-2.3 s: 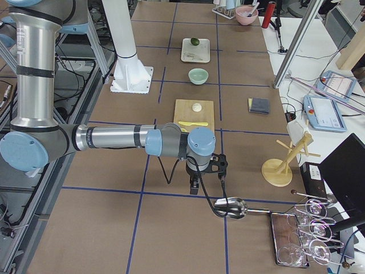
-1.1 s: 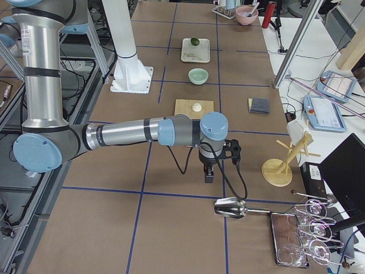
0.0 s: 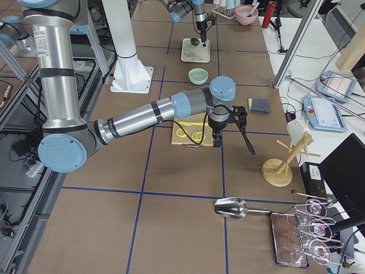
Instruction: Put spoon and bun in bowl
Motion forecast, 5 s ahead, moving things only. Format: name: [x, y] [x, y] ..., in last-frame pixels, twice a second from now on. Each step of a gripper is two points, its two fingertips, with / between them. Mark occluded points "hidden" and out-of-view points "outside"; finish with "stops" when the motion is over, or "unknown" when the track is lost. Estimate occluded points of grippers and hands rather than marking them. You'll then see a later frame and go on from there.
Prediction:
white spoon: [193, 56] [193, 56] [193, 56] [193, 56] [193, 56] [193, 56] [193, 56] [193, 56] [193, 55] [199, 52] [208, 47]
robot's left gripper: [205, 41]/[204, 46] [198, 50]/[197, 56] [197, 52]/[197, 58] [197, 53]/[197, 58] [197, 54]/[197, 58] [197, 54]/[197, 58] [196, 55]/[195, 59] [195, 56]/[195, 59] [195, 57]/[195, 58] [198, 53]/[198, 54] [208, 48]/[208, 48]
robot's right gripper: [215, 128]/[216, 145] [214, 116]/[214, 133] [213, 107]/[212, 123] [212, 103]/[211, 119] [213, 100]/[212, 116] [212, 98]/[211, 112] [209, 97]/[208, 111] [208, 94]/[207, 107] [207, 93]/[206, 106] [204, 90]/[203, 102] [202, 93]/[202, 105]

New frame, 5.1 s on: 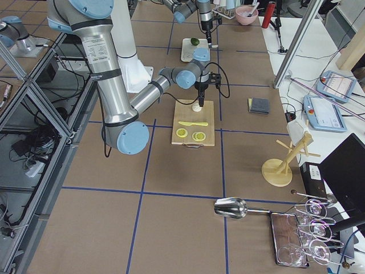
white bun: [197, 107] [197, 107] [197, 107] [197, 107] [199, 104] [202, 100] [204, 95] [205, 88] [206, 80] [205, 76] [203, 72]
white spoon: [209, 46] [211, 48] [212, 50] [212, 51] hidden hidden hidden hidden [204, 74] stops
robot's left gripper: [209, 47]/[209, 48] [212, 49]/[212, 50] [213, 51]/[213, 52] [212, 52]/[212, 53] [211, 60]/[212, 60] [211, 66]/[212, 66] [208, 68]/[209, 68] [205, 65]/[208, 67] [210, 52]/[211, 55] [220, 34]/[219, 40] [225, 21]/[223, 27]
robot's right gripper: [201, 95]/[201, 106] [195, 98]/[196, 108] [195, 102]/[196, 112] [196, 103]/[197, 110] [199, 104]/[199, 106] [202, 99]/[202, 100] [204, 97]/[204, 99] [205, 94]/[205, 95] [206, 82]/[206, 84] [205, 69]/[205, 70] [202, 68]/[203, 69]

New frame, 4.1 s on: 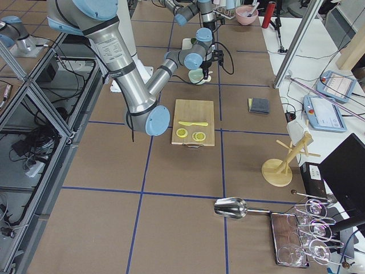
white bun: [206, 78] [204, 75] [202, 71] [200, 69] [199, 72] [198, 76] [197, 78] hidden hidden hidden [197, 78]
robot's left gripper: [212, 47]/[213, 51] [221, 30]/[220, 36] [227, 18]/[224, 24] [229, 12]/[227, 19] [229, 11]/[226, 19] [229, 11]/[226, 18] [229, 6]/[225, 13] outside/[221, 7] outside outside outside
robot's right gripper: [206, 78]/[206, 79] [205, 68]/[205, 69] [201, 68]/[201, 69] [200, 66]/[200, 70] [200, 61]/[200, 72] [200, 61]/[200, 71] [202, 60]/[201, 70] [203, 68]/[205, 78] [209, 88]/[212, 100] [207, 120]/[210, 136] [204, 154]/[208, 173]

